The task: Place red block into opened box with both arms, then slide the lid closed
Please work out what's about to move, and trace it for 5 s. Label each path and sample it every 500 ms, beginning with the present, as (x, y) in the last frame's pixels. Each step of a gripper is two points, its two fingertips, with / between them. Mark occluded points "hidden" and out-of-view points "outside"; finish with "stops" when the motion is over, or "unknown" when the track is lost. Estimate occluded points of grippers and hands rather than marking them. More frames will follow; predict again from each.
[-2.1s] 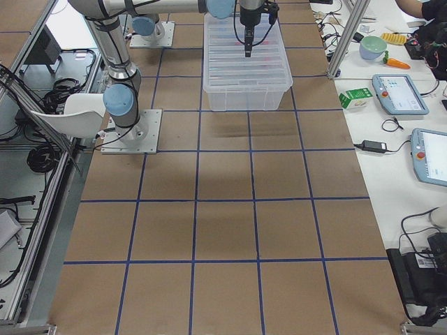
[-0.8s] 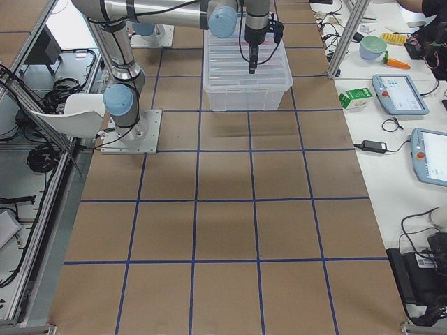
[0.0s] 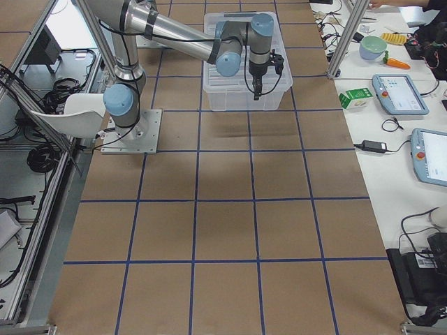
clear plastic box lid: (247, 50) (247, 56) (248, 62) (248, 67) (248, 70) (248, 73) (248, 77) stops
robot's left gripper: outside outside outside outside outside outside/(244, 2) (242, 8)/(243, 14) (241, 16)/(241, 22) (241, 21)/(241, 24) (244, 12)/(245, 14) outside
robot's right gripper: (255, 85)/(256, 99) (257, 92)/(258, 107) (259, 104)/(259, 119) (259, 109)/(259, 126) (259, 110)/(259, 127) (260, 116)/(258, 132) (259, 120)/(258, 137) (258, 124)/(257, 141) (262, 117)/(261, 135) (261, 89)/(261, 108) (254, 71)/(253, 89)

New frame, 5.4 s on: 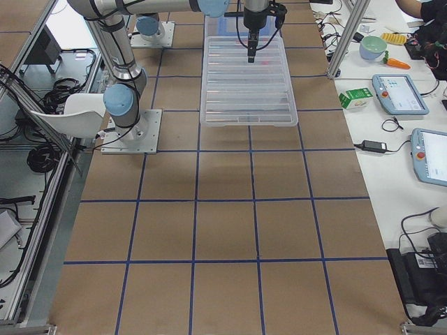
robot's left gripper: outside (250, 15)/(250, 18) (246, 27)/(246, 30) (245, 30)/(246, 33) (249, 24)/(249, 31) (254, 5)/(255, 13) outside stops
robot's right gripper: (254, 47)/(251, 62) (253, 39)/(250, 53) (253, 39)/(250, 53) (253, 39)/(250, 54) (252, 40)/(249, 54) (255, 36)/(252, 50) (259, 44)/(256, 58) (259, 45)/(257, 59) (261, 44)/(258, 58) (267, 63)/(266, 79) (267, 108)/(269, 127)

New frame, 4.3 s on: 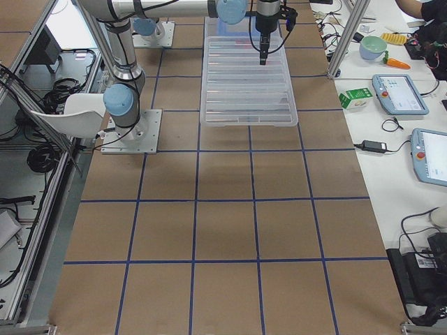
clear plastic box lid: (247, 80) (247, 80) (247, 80) (247, 80) (247, 77) (247, 69) (247, 60) (247, 53) stops
robot's right gripper: (264, 50)/(263, 64) (267, 89)/(268, 107) (263, 125)/(264, 145) (256, 134)/(257, 153) (257, 126)/(259, 144) (255, 116)/(257, 134) (256, 106)/(257, 122) (258, 98)/(258, 113) (260, 94)/(260, 109) (266, 88)/(266, 103) (257, 63)/(256, 79)

